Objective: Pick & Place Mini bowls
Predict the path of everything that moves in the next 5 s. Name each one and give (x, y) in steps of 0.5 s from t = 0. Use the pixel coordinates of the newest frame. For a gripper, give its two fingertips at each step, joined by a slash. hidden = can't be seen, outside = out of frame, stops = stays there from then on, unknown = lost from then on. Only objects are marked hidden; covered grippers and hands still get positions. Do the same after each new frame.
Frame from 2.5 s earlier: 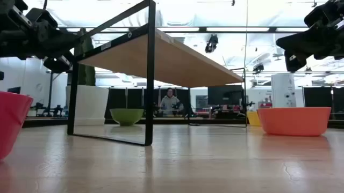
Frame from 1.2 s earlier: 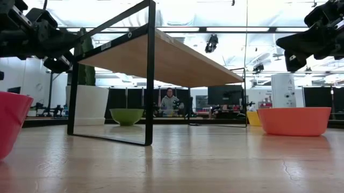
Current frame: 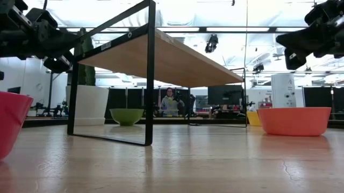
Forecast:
robot's left gripper: (81, 44)/(81, 44) (81, 14)/(81, 14) outside outside outside outside outside outside outside outside outside
robot's right gripper: (276, 40)/(276, 40) (271, 31)/(271, 31) (298, 10)/(298, 17) outside outside outside outside outside outside outside outside

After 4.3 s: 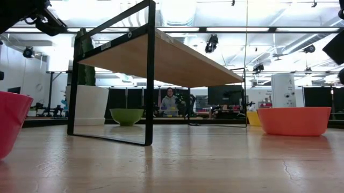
green mini bowl: hidden hidden (279, 6) (234, 34) (216, 52) (209, 59) (206, 59) stops
robot's left gripper: outside outside outside outside outside outside outside outside outside outside (108, 3)/outside
robot's right gripper: outside outside (301, 19)/(301, 19) (236, 38)/(236, 38) (217, 61)/(217, 61) (208, 66)/(208, 66) (208, 66)/(208, 66) (208, 66)/(209, 67) (207, 60)/(212, 65) (208, 26)/(214, 35) outside/(202, 9)

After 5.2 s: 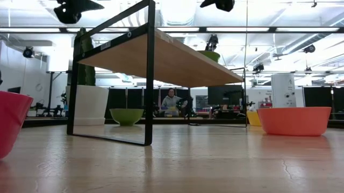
green mini bowl: (127, 117) (127, 117) (127, 117) (127, 117) (127, 117) (126, 116) (124, 112) (127, 99) hidden hidden hidden
robot's left gripper: (110, 15)/(111, 7) (112, 49)/(114, 48) (121, 76)/(124, 74) (127, 96)/(128, 95) (124, 107)/(125, 107) (122, 112)/(122, 113) (122, 110)/(122, 110) (128, 81)/(128, 81) (128, 24)/(128, 24) outside outside
robot's right gripper: outside/(201, 6) outside outside outside outside outside outside outside outside outside outside

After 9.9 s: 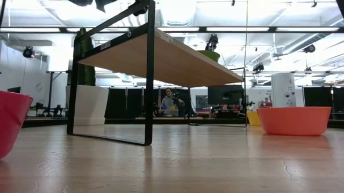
green mini bowl: hidden hidden (200, 11) (205, 24) (198, 27) (191, 31) (196, 40) (201, 46) (203, 49) (204, 51) (207, 56)
robot's right gripper: outside outside outside (204, 20)/(204, 20) (203, 30)/(203, 30) (198, 33)/(197, 33) (202, 40)/(202, 40) (209, 52)/(209, 52) (209, 53)/(209, 53) (210, 53)/(208, 53) (203, 39)/(202, 39)

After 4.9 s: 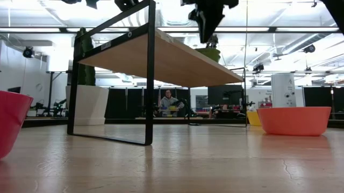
robot's right gripper: (205, 43)/(203, 44) (198, 28)/(198, 29) (197, 23)/(197, 25) (197, 20)/(197, 22) (197, 18)/(197, 20) (197, 15)/(197, 16) (197, 15)/(197, 16) (196, 14)/(195, 16) stops

